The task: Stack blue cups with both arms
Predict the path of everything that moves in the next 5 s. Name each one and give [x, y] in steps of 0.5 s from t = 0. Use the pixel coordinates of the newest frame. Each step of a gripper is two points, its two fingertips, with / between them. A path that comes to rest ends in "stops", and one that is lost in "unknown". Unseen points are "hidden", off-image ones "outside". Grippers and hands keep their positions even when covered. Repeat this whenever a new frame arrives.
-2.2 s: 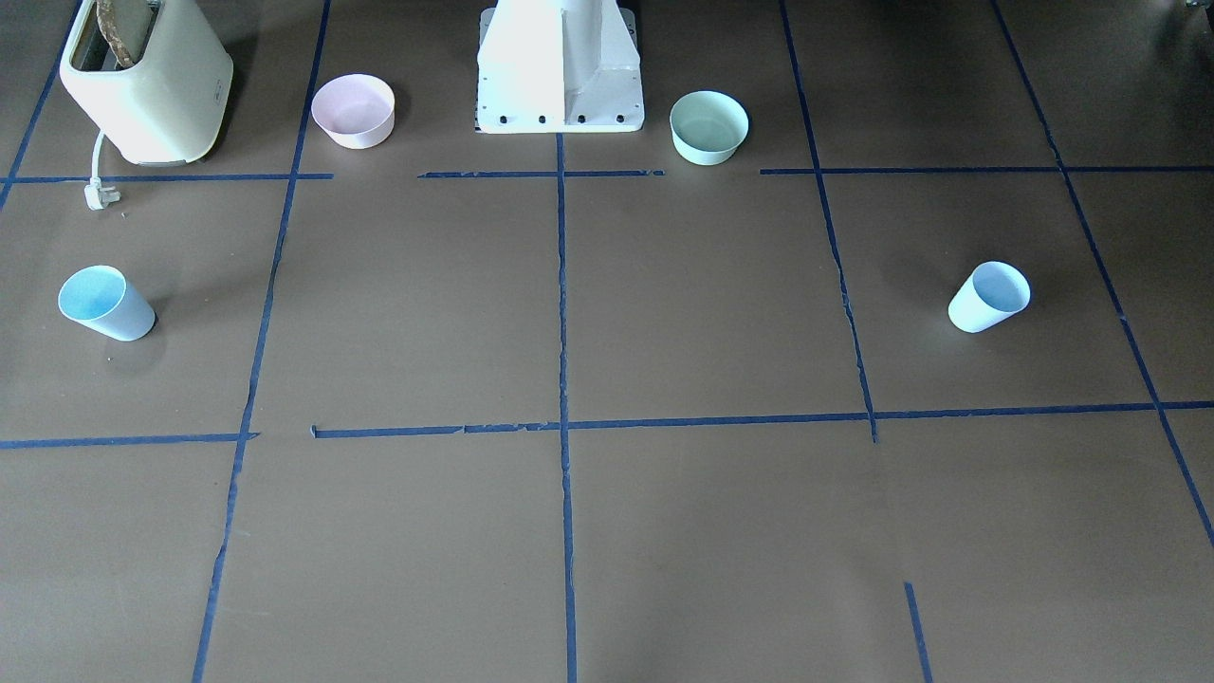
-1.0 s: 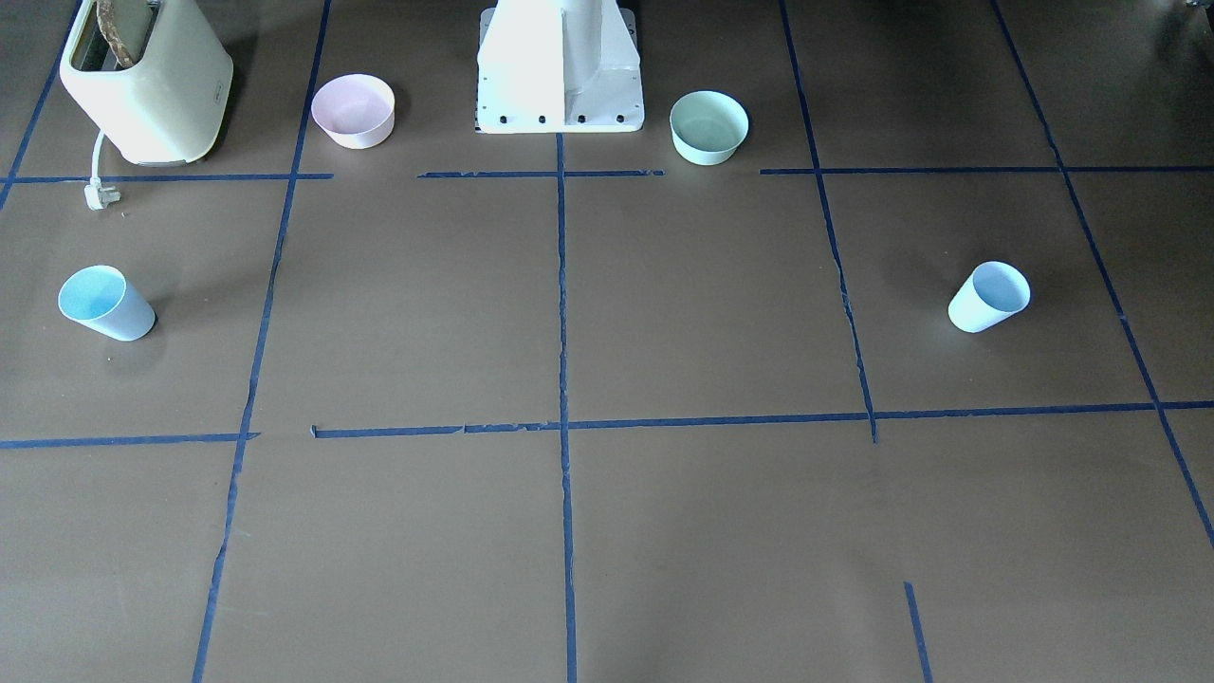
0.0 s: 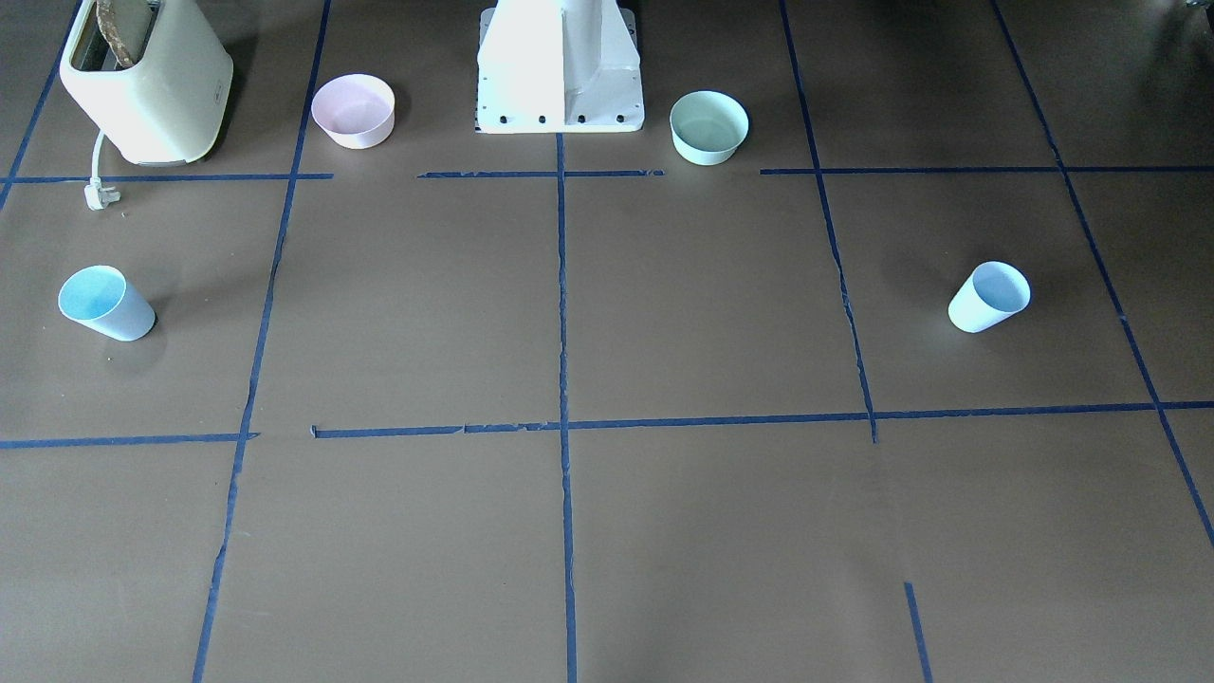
pale blue cup: [988, 298] [988, 298] [988, 298] [988, 298] [988, 298] [980, 295] [953, 287] [927, 278] [775, 278] [622, 282] [589, 300]
robot's left gripper: outside [1167, 212]/[1101, 210] [1100, 256]/[1040, 258] [1058, 275]/[1000, 280] [1044, 288]/[989, 292] [1027, 295]/[995, 297] [1000, 291]/[998, 292] [958, 277]/[956, 277] [797, 280]/[794, 280] [636, 283]/[634, 283] [593, 307]/[591, 307]

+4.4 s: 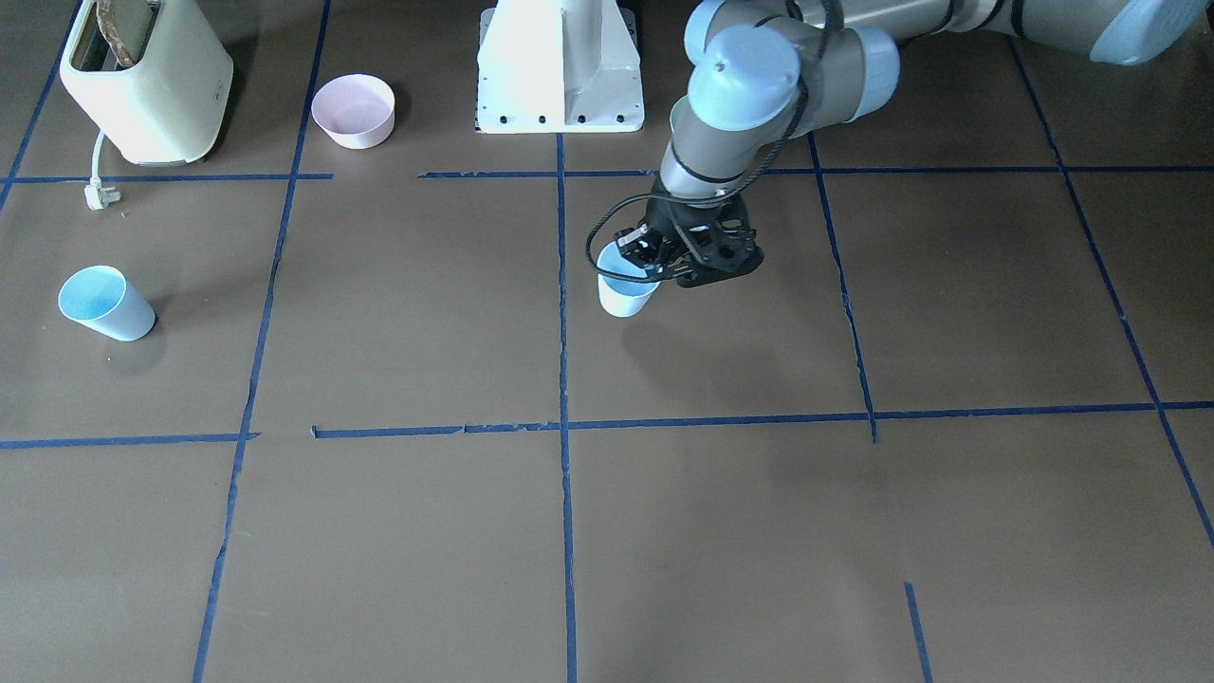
pale blue cup: [628, 279] [594, 297] [563, 313] stops
robot's left gripper: [653, 277]/[651, 277] [597, 304]/[594, 304] [587, 312]/[584, 312] [604, 303]/[564, 312] [643, 262]/[573, 275] [726, 223]/[653, 233] [822, 173]/[744, 181] [889, 150]/[806, 157] [909, 145]/[826, 153] [976, 138]/[890, 145] [1073, 159]/[982, 163]
robot's right gripper: outside outside outside outside outside outside outside [56, 285]/outside [86, 288]/[20, 292] [102, 295]/[37, 298] [95, 303]/[69, 304]

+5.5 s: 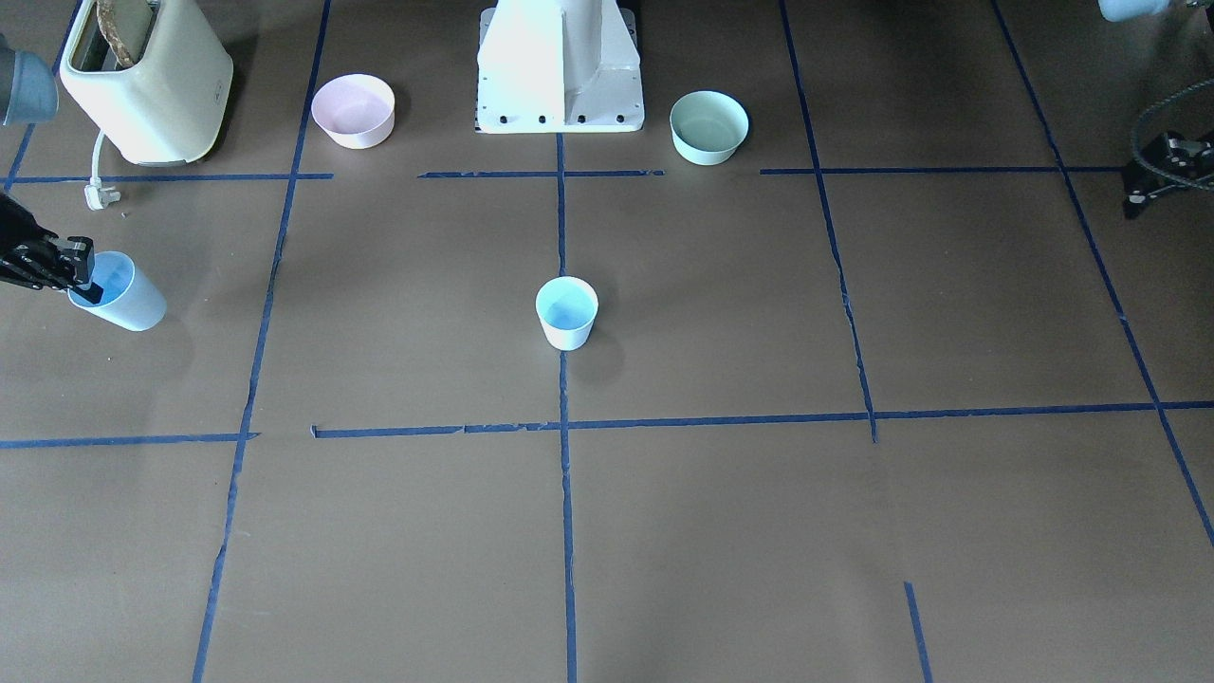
blue cup: [118, 290] [256, 271] [394, 252] [507, 248] [561, 259] [564, 270] [565, 286] [565, 305] stops
robot's left gripper: outside/[1123, 211] outside outside outside outside outside outside outside outside outside outside
robot's right gripper: [100, 298]/[97, 299] [161, 296]/[159, 296] [343, 278]/[340, 278] [502, 248]/[499, 249] [534, 268]/[531, 268] [537, 277]/[534, 277] [547, 278]/[537, 279] [575, 276]/[517, 277] [534, 273]/[455, 275] [330, 280]/[240, 290] [66, 313]/outside

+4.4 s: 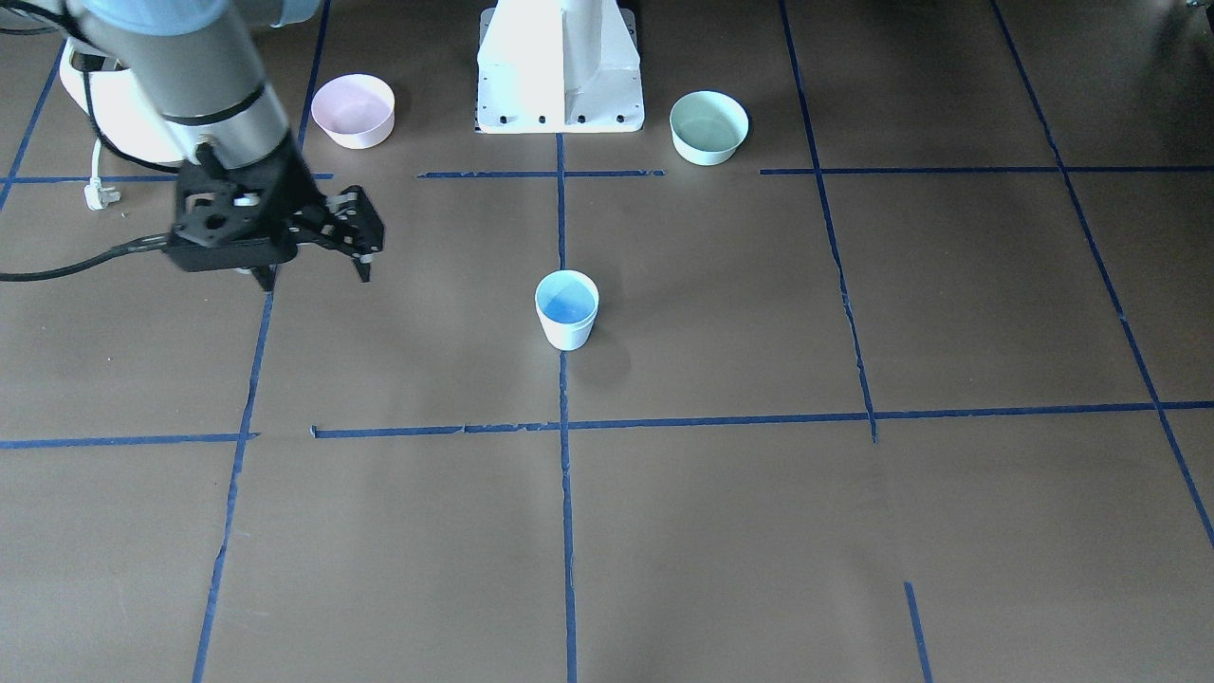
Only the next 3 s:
robot's right gripper: [368, 276]/[281, 285] [113, 309]/[13, 326] outside outside outside outside outside

